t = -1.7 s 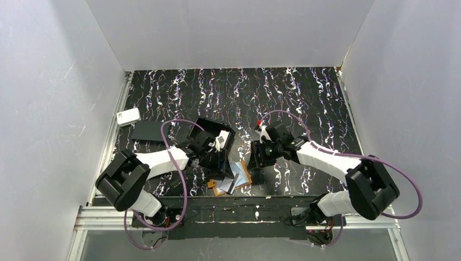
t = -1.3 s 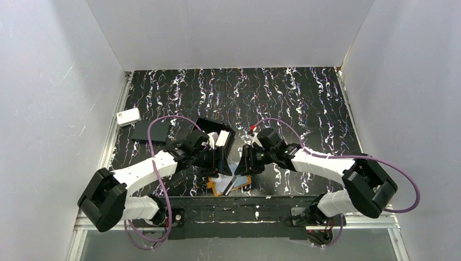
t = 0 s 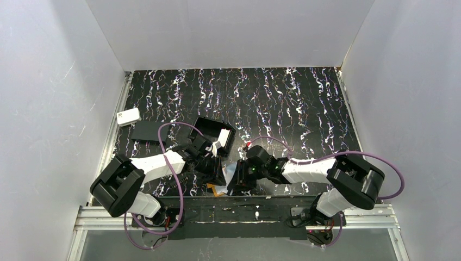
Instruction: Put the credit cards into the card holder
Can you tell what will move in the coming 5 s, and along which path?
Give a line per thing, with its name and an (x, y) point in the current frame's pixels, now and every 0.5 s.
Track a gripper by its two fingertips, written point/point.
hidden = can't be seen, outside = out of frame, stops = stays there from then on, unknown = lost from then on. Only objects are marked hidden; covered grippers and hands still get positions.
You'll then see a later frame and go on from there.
grey credit card with black stripe: (226, 184) (226, 184) (226, 184) (225, 185) (222, 188) (220, 190) (223, 169) (219, 160) (215, 168) (211, 176) (216, 180)
robot's left gripper: (222, 184)/(226, 183) (222, 184)/(226, 184) (222, 185)/(226, 184) (220, 186)/(226, 185) (215, 179)/(223, 178) (210, 172)/(221, 171) (207, 163)/(217, 159) (217, 160)/(220, 157) (213, 162)/(214, 162) (213, 180)/(213, 179) (218, 180)/(219, 180)
robot's right gripper: (228, 187)/(233, 189) (230, 190)/(236, 193) (229, 189)/(233, 191) (230, 189)/(230, 189) (227, 193)/(227, 193) (223, 196)/(223, 196) (228, 171)/(228, 171) (226, 166)/(226, 166) (229, 154)/(234, 152) (237, 163)/(237, 163) (239, 168)/(239, 168)

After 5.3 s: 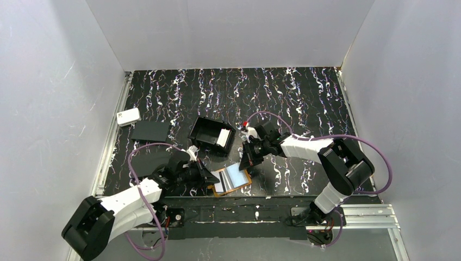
grey credit card with black stripe: (219, 182) (222, 182) (225, 183) (225, 182) (225, 181) (225, 179) (225, 178) (225, 177) (226, 177) (228, 177) (230, 177)
robot's left gripper: (219, 180)/(219, 180) (223, 181)/(223, 181) (224, 182)/(225, 181) (225, 180)/(226, 179) (225, 179)/(226, 179) (225, 177)/(226, 176) (225, 176)/(226, 175) (224, 175)/(225, 174) (224, 174)/(225, 174) (226, 174)/(226, 174) (230, 175)/(231, 175)

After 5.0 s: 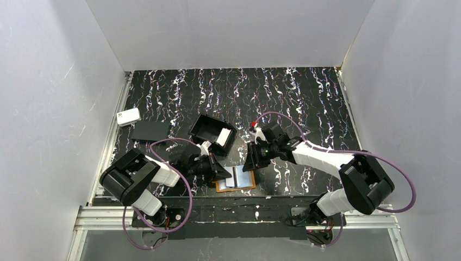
grey credit card with black stripe: (230, 177) (229, 177) (231, 177) (233, 177) (236, 177) (238, 178) (240, 179) stops
robot's left gripper: (231, 175)/(231, 175) (228, 177)/(232, 173) (229, 179)/(237, 173) (228, 178)/(241, 172) (234, 177)/(248, 174) (237, 179)/(248, 175) (236, 181)/(249, 176) (238, 182)/(247, 178) (240, 182)/(251, 175) (236, 176)/(247, 171) (239, 182)/(241, 182)
robot's right gripper: (243, 170)/(247, 169) (242, 176)/(243, 176) (241, 176)/(242, 176) (250, 173)/(254, 173) (249, 174)/(252, 174) (251, 173)/(256, 173) (247, 175)/(252, 176) stops

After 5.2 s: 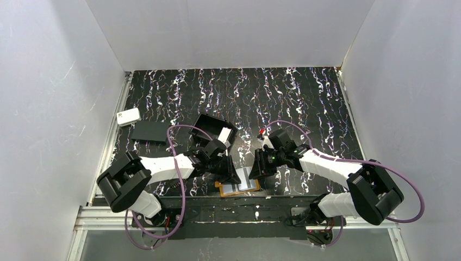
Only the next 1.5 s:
robot's left gripper: (239, 182)/(241, 181) (238, 184)/(239, 184) (238, 184)/(239, 184) (222, 177)/(229, 176)
robot's right gripper: (249, 177)/(252, 177) (247, 177)/(251, 178) (242, 180)/(247, 180) (229, 180)/(234, 179)

